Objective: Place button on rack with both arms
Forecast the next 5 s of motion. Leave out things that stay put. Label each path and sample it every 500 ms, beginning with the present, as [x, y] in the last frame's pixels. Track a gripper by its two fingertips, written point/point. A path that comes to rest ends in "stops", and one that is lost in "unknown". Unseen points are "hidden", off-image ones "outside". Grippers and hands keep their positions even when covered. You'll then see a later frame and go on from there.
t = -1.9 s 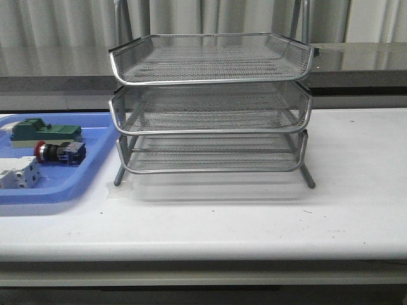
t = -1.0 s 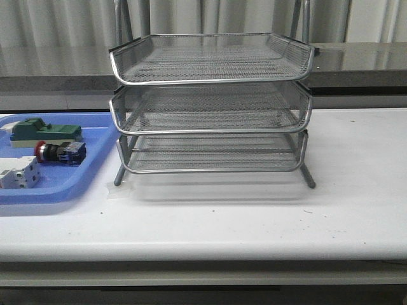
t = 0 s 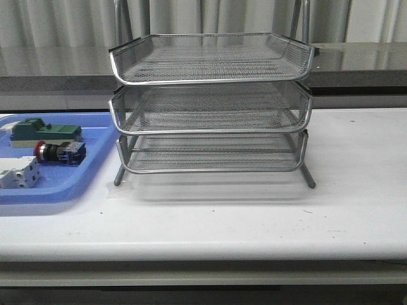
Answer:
silver wire mesh tray: [211, 108] [211, 108] [211, 108] [211, 108] [211, 108] [209, 109] [212, 127] [216, 145] stops
robot's right gripper: outside [353, 52]/[390, 82] [303, 97]/[332, 122] [282, 108]/[306, 130] [273, 121]/[292, 138] [276, 130]/[284, 139] [299, 171]/[309, 182] [327, 190]/[339, 203] [339, 178]/[379, 207] [379, 134]/outside outside

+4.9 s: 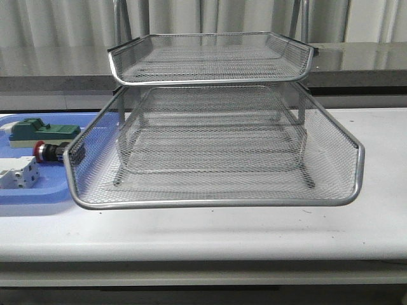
robot's left gripper: outside outside outside outside outside outside outside outside outside outside/[3, 71] [29, 86]/[42, 102]

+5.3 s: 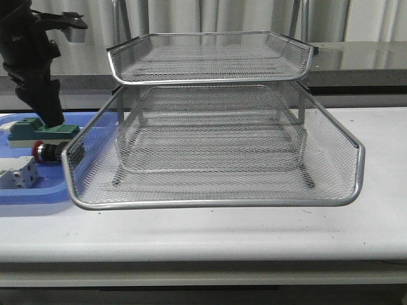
red-capped push button: [60, 152] [60, 152] [60, 152] [59, 145] [58, 137] [42, 95] [22, 43] [60, 18] [150, 70] [195, 115] [203, 130]
robot's left gripper: [48, 104]/[54, 121] [55, 127]/[57, 145] [61, 143]/[62, 162] [62, 150]/[64, 168] [64, 149]/[65, 158] [59, 90]/[62, 98] [25, 49]/[28, 58] outside/[52, 5] [173, 76]/[173, 88] [210, 118]/[213, 132] [213, 111]/[218, 134]

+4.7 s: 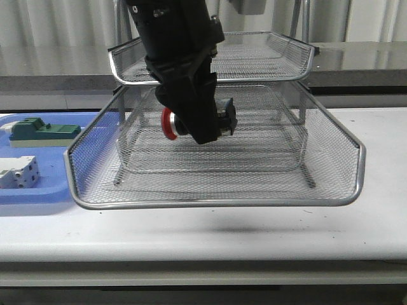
red-capped push button: [199, 120] [206, 136] [206, 136] [206, 136] [206, 136] [206, 136] [206, 136] [206, 136] [206, 136] [206, 136] [206, 126]
silver wire mesh tray: [214, 146] [214, 146] [214, 146] [214, 146] [214, 146] [214, 146] [214, 146] [214, 146] [214, 146] [214, 146] [213, 136]
robot's left gripper: [211, 116]/[214, 135] [214, 109]/[220, 131] [163, 17]/[177, 28] outside outside outside outside outside stops
robot's right gripper: outside outside outside outside outside outside outside outside outside outside [297, 194]/[297, 194]

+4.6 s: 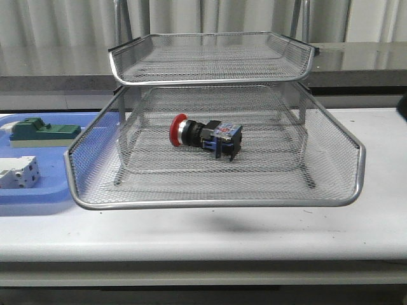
red-capped push button: [206, 136] [206, 123] [206, 111] [206, 101] stops
silver wire mesh tray: [214, 146] [213, 134] [212, 121] [211, 111] stops
robot's right gripper: outside [276, 206]/[276, 206] [234, 210]/[234, 210] [244, 161]/[244, 161] [246, 124]/[246, 124] [351, 36]/[351, 36] outside outside outside outside outside

